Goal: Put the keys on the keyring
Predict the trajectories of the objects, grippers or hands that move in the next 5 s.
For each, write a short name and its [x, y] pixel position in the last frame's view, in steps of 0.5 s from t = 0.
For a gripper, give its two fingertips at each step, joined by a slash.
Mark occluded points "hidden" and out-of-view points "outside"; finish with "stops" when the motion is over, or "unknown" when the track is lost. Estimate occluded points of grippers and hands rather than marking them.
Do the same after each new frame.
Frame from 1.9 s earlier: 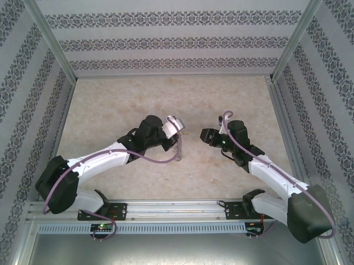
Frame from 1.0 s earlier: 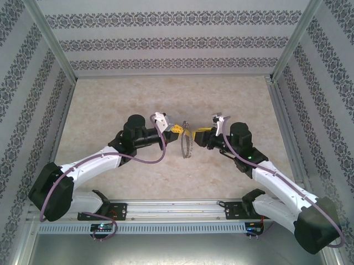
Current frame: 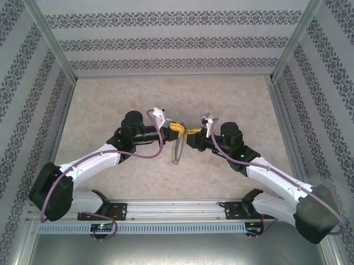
metal keyring plate with small rings: [179, 144] [184, 141] [179, 140] [179, 137] [187, 139] [179, 137] [181, 139] [185, 139] stops
robot's left gripper: [184, 130]/[184, 130] [183, 129]/[183, 129] [183, 127]/[183, 127] [183, 126]/[183, 126] [183, 124]/[183, 124] [183, 123]/[183, 124] [184, 126]/[184, 126] [184, 125]/[184, 125] [185, 124]/[185, 124] [184, 122]/[185, 126] [180, 119]/[182, 127]
robot's right gripper: [184, 135]/[188, 133] [186, 135]/[186, 135] [180, 140]/[181, 140] [179, 138]/[179, 138] [190, 138]/[195, 135] [194, 133]/[198, 130] [186, 127]/[189, 124] [185, 127]/[186, 125] [186, 125]/[186, 125] [186, 126]/[186, 126] [188, 127]/[189, 126]

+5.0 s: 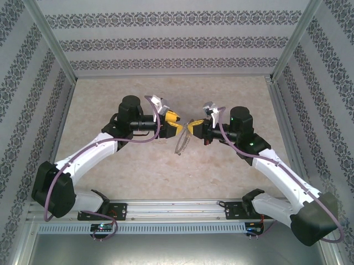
metal keyring plate with small rings: [184, 137] [185, 140] [184, 143] [183, 144] [184, 140] [182, 144] [184, 144] [185, 140] [185, 141] [185, 142] [171, 139]
robot's left gripper: [180, 119]/[182, 127] [181, 123]/[182, 130] [183, 126]/[183, 132] [184, 127]/[184, 130] [185, 126]/[185, 130] [185, 129]/[185, 129] [185, 130]/[185, 130] [186, 126]/[186, 126] stops
robot's right gripper: [188, 127]/[188, 126] [188, 131]/[188, 130] [187, 131]/[187, 131] [186, 130]/[187, 130] [186, 130]/[186, 130] [186, 129]/[186, 129] [195, 125]/[197, 122] [191, 134]/[195, 130] [185, 136]/[188, 133] [185, 135]/[185, 135] [180, 134]/[180, 134]

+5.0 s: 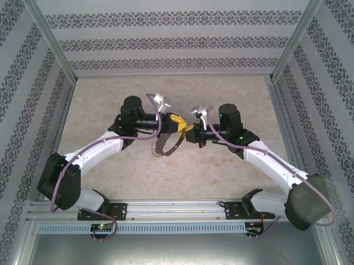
metal keyring plate with small rings: [170, 139] [173, 141] [177, 135] [184, 137] [184, 135] [182, 137] [186, 139] stops
key with yellow tag: [184, 131] [184, 131] [182, 132] [185, 131] [187, 131] [189, 129] stops
robot's right gripper: [180, 134]/[180, 134] [181, 134]/[181, 134] [179, 133]/[179, 133] [184, 132]/[184, 132] [185, 134]/[185, 134] [187, 132]/[187, 131] [189, 131]/[189, 130] [189, 130]/[189, 130] [189, 130]/[189, 130] [189, 131]/[189, 131] [192, 129]/[192, 129]

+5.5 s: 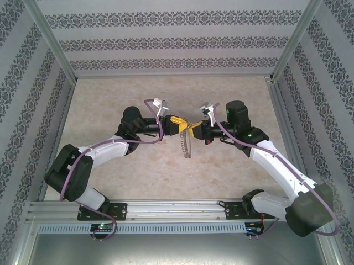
metal keyring plate with small rings: [186, 139] [186, 139] [186, 139] [187, 134] [190, 123] [187, 115] [183, 109] [182, 109] [182, 116] [179, 123] [175, 127]
key with yellow tag: [190, 127] [191, 126] [192, 125] [193, 121] [195, 112] [193, 106] [190, 102] [187, 106] [183, 122] [177, 135] [169, 146]
robot's left gripper: [187, 125]/[187, 125] [187, 125]/[187, 125] [187, 125]/[187, 125] [187, 124]/[187, 125] [183, 120]/[185, 129] [171, 113]/[177, 123] [159, 111]/[168, 119] [156, 110]/[165, 118] stops
robot's right gripper: [188, 130]/[188, 130] [190, 129]/[190, 129] [191, 128]/[191, 128] [192, 126]/[192, 126] [195, 116]/[195, 115] [193, 106]/[193, 106] [189, 100]/[189, 100] [188, 100]/[188, 100] [185, 121]/[185, 121] [178, 141]/[178, 141] [167, 146]/[168, 146]

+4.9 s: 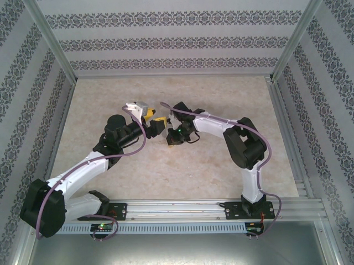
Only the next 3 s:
robot's left gripper: [155, 111]/[166, 118] [155, 111]/[166, 118] [154, 110]/[166, 118] [139, 108]/[157, 115] [107, 116]/[129, 119] [109, 126]/[129, 130] [105, 121]/[124, 122]
robot's right gripper: [169, 145]/[169, 145] [161, 148]/[166, 149] [168, 141]/[176, 142] [197, 124]/[208, 128] [229, 113]/[248, 119] [237, 120]/[256, 123] [231, 121]/[249, 122]

